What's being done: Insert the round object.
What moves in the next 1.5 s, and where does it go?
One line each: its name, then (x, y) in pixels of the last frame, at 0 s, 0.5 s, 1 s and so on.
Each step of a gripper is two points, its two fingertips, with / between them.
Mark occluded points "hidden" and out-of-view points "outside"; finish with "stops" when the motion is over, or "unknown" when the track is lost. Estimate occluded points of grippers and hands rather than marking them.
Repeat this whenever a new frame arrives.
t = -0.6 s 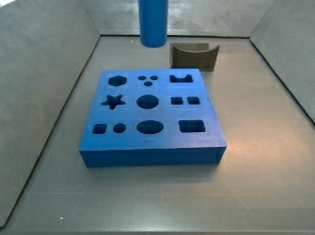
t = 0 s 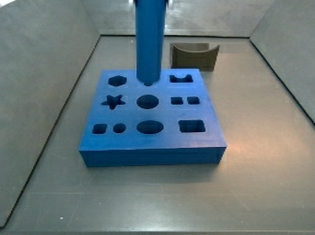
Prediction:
blue cylindrical peg: (150, 35) (148, 62) (147, 69) (146, 71)
robot gripper: (134, 7)/(167, 7) (131, 43)/(165, 43) (131, 50)/(164, 51) (130, 52)/(162, 53)

